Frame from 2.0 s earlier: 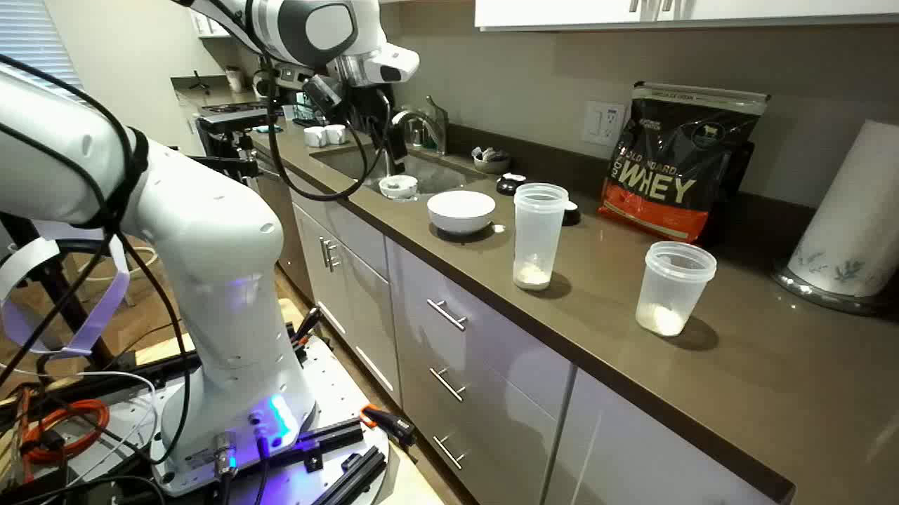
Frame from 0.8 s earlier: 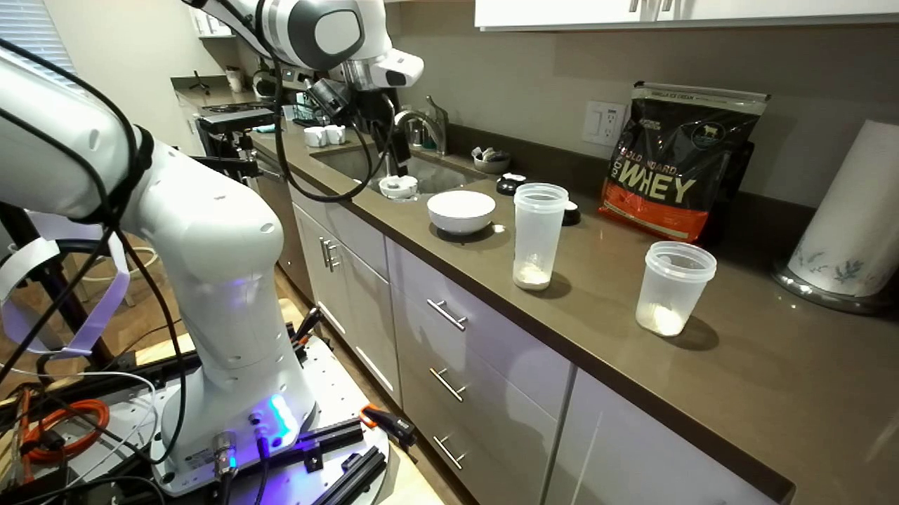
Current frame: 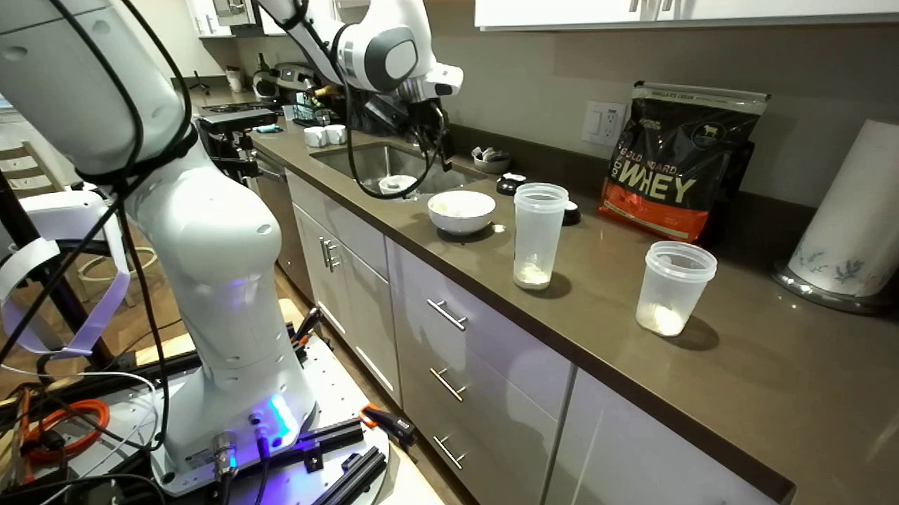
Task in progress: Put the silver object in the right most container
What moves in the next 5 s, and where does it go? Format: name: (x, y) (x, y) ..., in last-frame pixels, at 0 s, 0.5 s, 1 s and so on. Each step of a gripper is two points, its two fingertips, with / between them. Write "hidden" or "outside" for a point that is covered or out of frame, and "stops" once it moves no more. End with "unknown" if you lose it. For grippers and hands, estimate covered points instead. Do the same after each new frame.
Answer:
gripper: (446, 169)/(426, 154) (474, 166)/(450, 156) (496, 166)/(471, 159) (510, 168)/(484, 164) (520, 173)/(493, 171) (527, 179)/(499, 178) (530, 179)/(502, 179) (537, 179)/(509, 181) (556, 171)/(528, 178) (562, 173)/(535, 182) (573, 166)/(547, 180)

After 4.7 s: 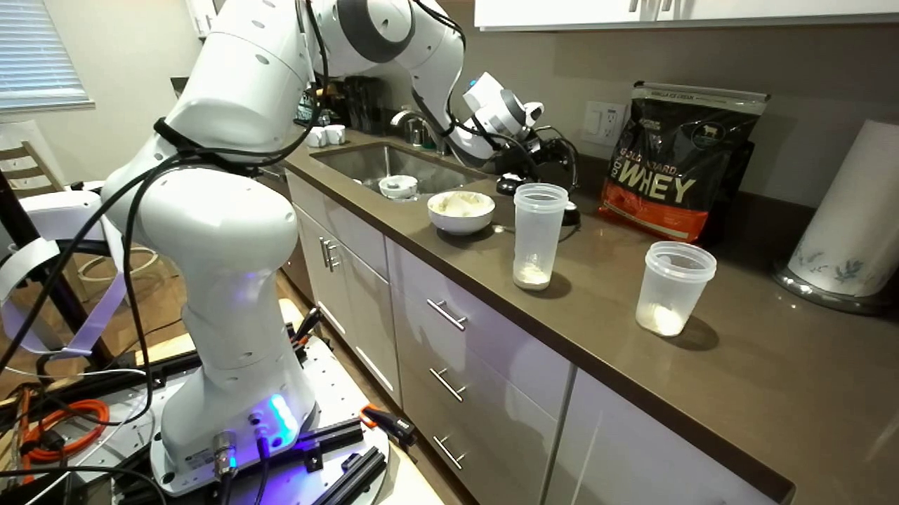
gripper: (568, 169)/(541, 182) (574, 165)/(548, 180) (571, 170)/(544, 185) (567, 175)/(541, 191) (566, 178)/(540, 193) (566, 181)/(539, 196) (558, 189)/(530, 200) (549, 195)/(521, 202) (545, 197)/(518, 202) (545, 202)/(518, 204) (544, 208)/(519, 205)

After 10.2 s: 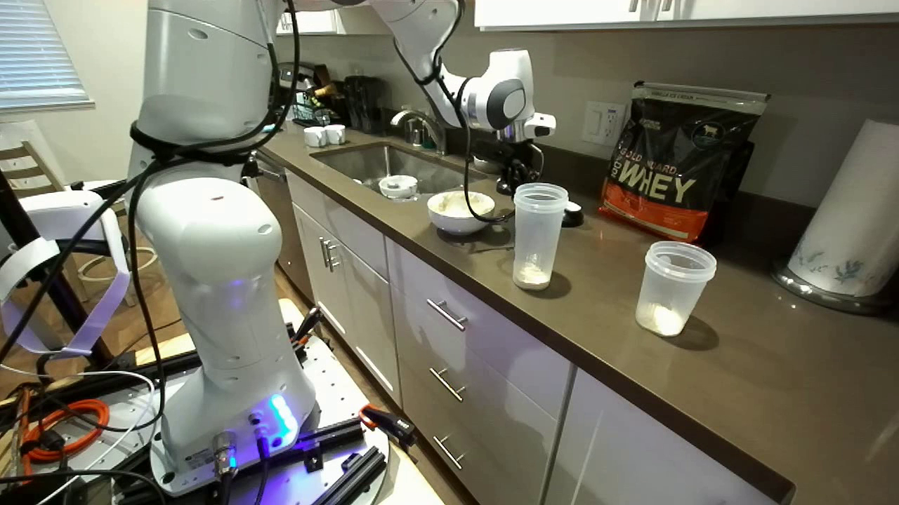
silver wire whisk ball: (520, 209) (514, 205) (510, 201) (507, 194) (507, 189) (511, 181) (521, 170) (529, 157) (539, 146) (555, 146) (575, 157)
gripper: (528, 206)/(516, 200) (524, 203)/(513, 198) (522, 201)/(510, 195) (523, 195)/(510, 189) (524, 186)/(512, 182) (526, 178)/(514, 174) (533, 168)/(519, 164) (536, 158)/(522, 155) (545, 145)/(531, 142) (557, 138)/(544, 137) (575, 146)/(561, 145)

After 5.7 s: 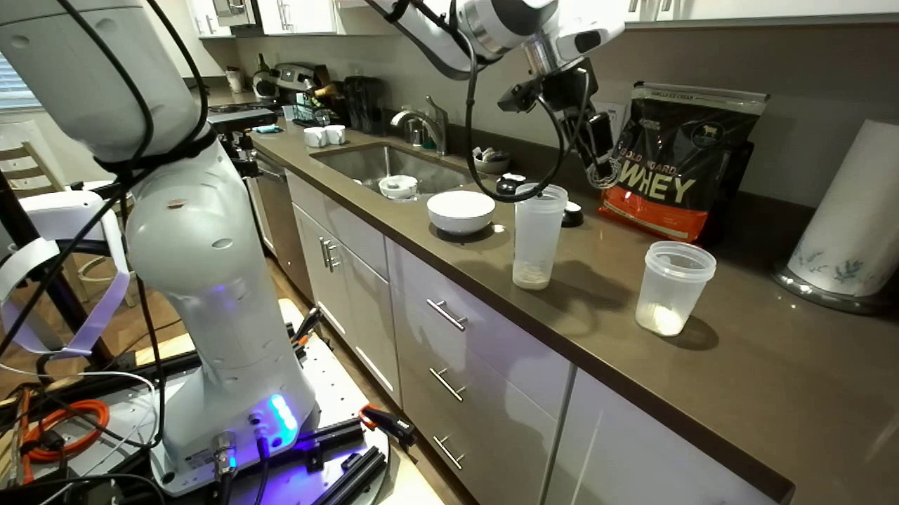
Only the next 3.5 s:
silver wire whisk ball: (603, 173) (620, 190) (637, 207) (653, 218) (669, 228) (679, 246) (665, 300) (663, 308)
gripper: (607, 176)/(595, 171) (626, 190)/(616, 185) (640, 210)/(630, 204) (652, 229)/(642, 221) (672, 232)/(661, 225) (685, 243)/(673, 235) (692, 246)/(672, 232) (671, 215)/(651, 201)

